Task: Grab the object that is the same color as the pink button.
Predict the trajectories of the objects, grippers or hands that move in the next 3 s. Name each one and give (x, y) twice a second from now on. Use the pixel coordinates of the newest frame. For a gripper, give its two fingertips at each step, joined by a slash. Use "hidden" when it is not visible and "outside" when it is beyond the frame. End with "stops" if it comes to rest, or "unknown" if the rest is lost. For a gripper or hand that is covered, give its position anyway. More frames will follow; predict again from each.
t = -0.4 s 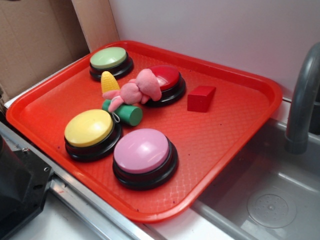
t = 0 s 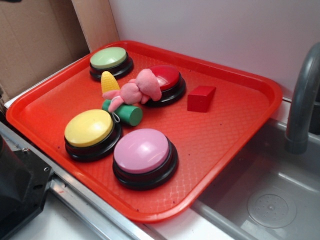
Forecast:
pink plush toy: (134, 91) (134, 91) (134, 91) (134, 91) (134, 91) (125, 74) (93, 25)
robot's right gripper: outside/(19, 4) (54, 23)/(79, 36) (106, 56)/(131, 75) (128, 77)/(154, 98) (132, 88)/(154, 107) (126, 83)/(143, 95) (96, 34)/(115, 36)

